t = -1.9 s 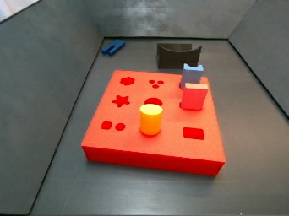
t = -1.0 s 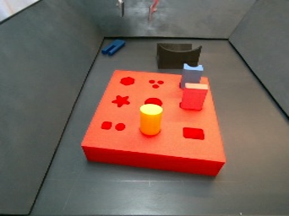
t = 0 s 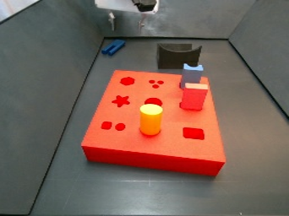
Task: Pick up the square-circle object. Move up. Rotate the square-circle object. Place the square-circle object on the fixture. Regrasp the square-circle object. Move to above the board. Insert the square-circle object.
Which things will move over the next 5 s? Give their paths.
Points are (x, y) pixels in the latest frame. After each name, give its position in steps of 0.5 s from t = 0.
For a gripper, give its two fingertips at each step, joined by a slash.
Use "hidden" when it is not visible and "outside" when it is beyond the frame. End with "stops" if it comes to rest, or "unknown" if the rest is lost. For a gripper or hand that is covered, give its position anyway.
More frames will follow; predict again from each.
dark blue two-pronged square-circle peg: (113, 47) (113, 47) (113, 47) (113, 47) (113, 47) (113, 47) (112, 46) (113, 46) (113, 41) (116, 38) (118, 35)
gripper: (139, 33)/(117, 30) (127, 37)/(106, 33) (127, 42)/(107, 38) (131, 46)/(112, 41) (134, 46)/(114, 42) (128, 49)/(109, 44) (122, 47)/(113, 45) (123, 46)/(114, 45) (123, 41)/(114, 40) (123, 35)/(114, 34) (126, 33)/(117, 33)

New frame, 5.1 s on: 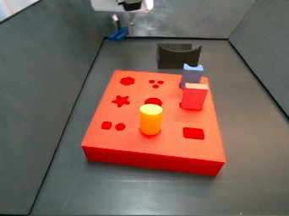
dark blue two-pronged square-circle peg: (119, 34) (123, 32) (122, 27) (122, 27) (121, 27) (122, 26) (122, 26) (124, 25) (126, 24) (129, 23) (129, 23)
gripper: (130, 34)/(121, 33) (136, 32)/(126, 31) (135, 28)/(126, 26) (133, 29)/(127, 26) (132, 29)/(128, 26) (130, 30)/(130, 26) (128, 30)/(132, 26) (126, 29)/(134, 26) (125, 29)/(135, 26) stops

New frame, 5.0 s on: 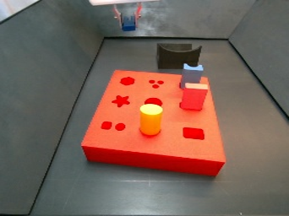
dark blue two-pronged square-circle peg: (129, 23) (128, 32) (129, 40) (129, 44) (132, 51) stops
gripper: (124, 28)/(136, 27) (124, 38)/(135, 37) (124, 45)/(135, 44) (125, 49)/(135, 48) (120, 51)/(140, 50) (118, 43)/(143, 41) (118, 31)/(143, 29) (117, 30)/(142, 25) (119, 32)/(140, 25) (122, 33)/(137, 24) (127, 33)/(133, 24)

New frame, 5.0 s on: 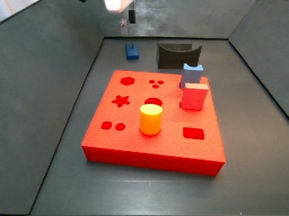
gripper: (127, 33)/(133, 24) (131, 33)/(129, 25) (136, 32)/(125, 25) (139, 31)/(121, 26) (142, 29)/(119, 28) (143, 28)/(117, 29) (142, 34)/(117, 35) (142, 44)/(117, 44) (142, 49)/(118, 49) (142, 52)/(118, 53) (142, 54)/(118, 54)

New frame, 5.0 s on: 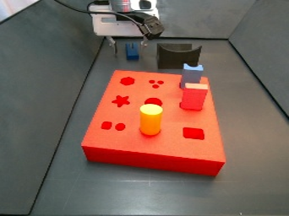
dark blue two-pronged square-circle peg: (132, 51) (132, 51) (132, 51) (132, 51) (132, 51) (131, 47) (130, 42) (129, 36) (129, 26) (128, 16) (127, 3)
gripper: (142, 54)/(118, 54) (142, 55)/(119, 55) (142, 56)/(119, 56) (142, 56)/(119, 56) (142, 56)/(119, 56) (142, 56)/(119, 56) (136, 52)/(125, 53) (136, 42)/(125, 42) (136, 31)/(125, 32) (136, 19)/(124, 20) (135, 5)/(123, 6)

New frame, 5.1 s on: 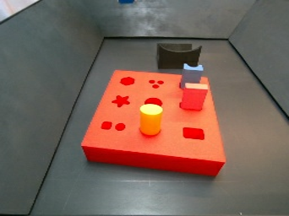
dark blue two-pronged square-circle peg: (127, 0) (134, 6) (149, 13) (162, 10) (173, 7) (182, 4) (182, 6) (181, 20) (179, 41) (179, 52) (179, 53)
gripper: (135, 2)/(122, 3) (142, 10)/(130, 10) (156, 17)/(143, 17) (166, 20)/(153, 20) (184, 7)/(170, 8) (191, 6)/(177, 7) (191, 5)/(177, 6) (189, 18)/(175, 18) (187, 39)/(175, 39) (187, 50)/(175, 50) (196, 44)/(169, 44)

